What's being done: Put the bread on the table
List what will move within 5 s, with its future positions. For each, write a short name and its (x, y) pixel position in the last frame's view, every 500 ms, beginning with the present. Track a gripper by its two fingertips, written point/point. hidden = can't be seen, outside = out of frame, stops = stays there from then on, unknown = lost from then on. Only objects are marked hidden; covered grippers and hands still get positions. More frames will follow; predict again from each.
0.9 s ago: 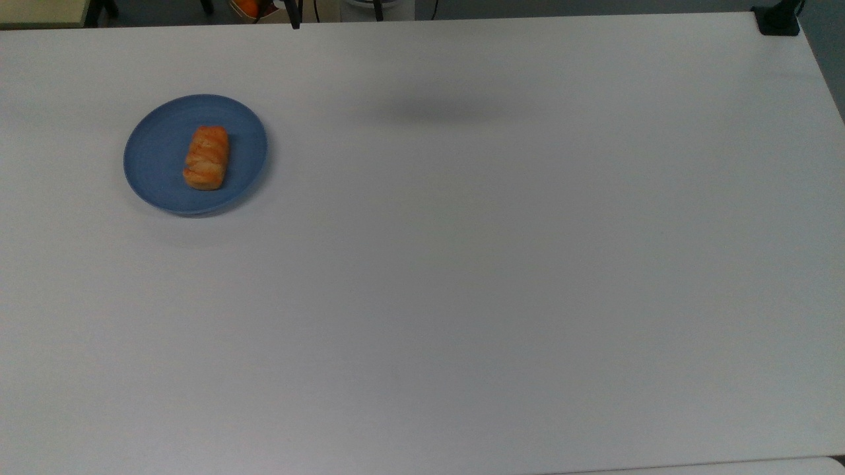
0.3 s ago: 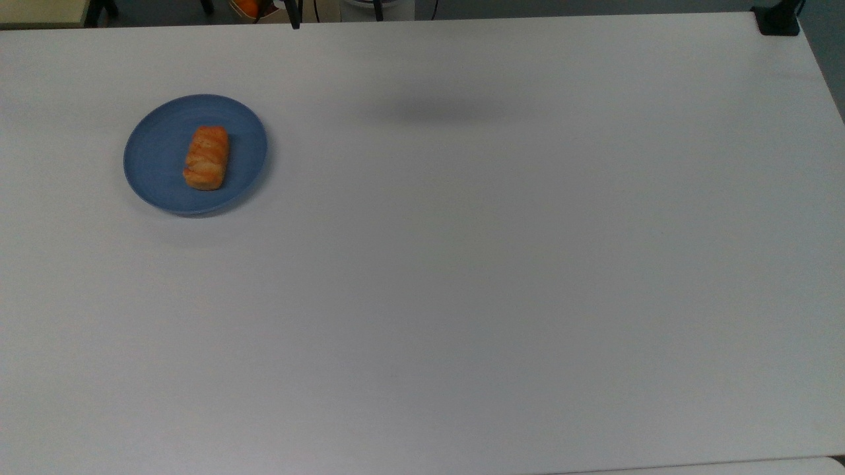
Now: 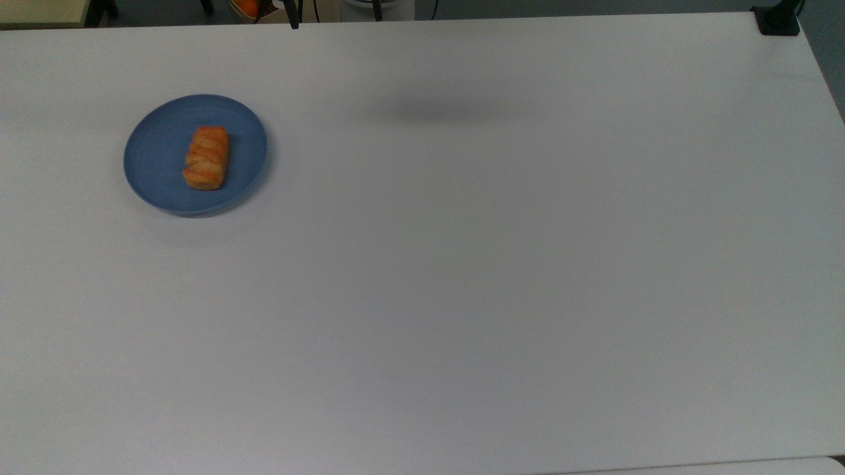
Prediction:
golden bread roll: (206, 158) (206, 158) (206, 158) (206, 158) (206, 158) (206, 158) (206, 158) (198, 160) (186, 163) (150, 168) (117, 216)
gripper: (299, 26)/(375, 20) (285, 36)/(357, 34) (274, 61)/(342, 59) (222, 73)/(286, 67) (170, 100)/(231, 100) (164, 131)/(222, 134) (167, 147)/(221, 151) (183, 153)/(211, 155) (182, 154)/(199, 156) (143, 158)/(163, 160) (107, 203)/(129, 205)

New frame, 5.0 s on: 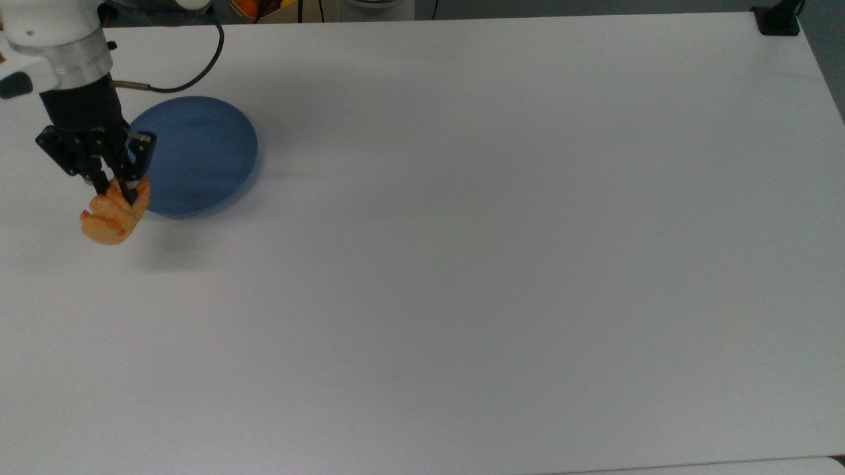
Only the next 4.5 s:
golden bread roll: (116, 210) (124, 308) (135, 324) (143, 331) stops
gripper: (109, 198)/(131, 200) (112, 296)/(136, 297) (126, 320)/(155, 320) (110, 320)/(168, 322) (63, 292)/(139, 300) (90, 160)/(163, 164) outside outside (318, 15)/(389, 14) (282, 32)/(354, 32)

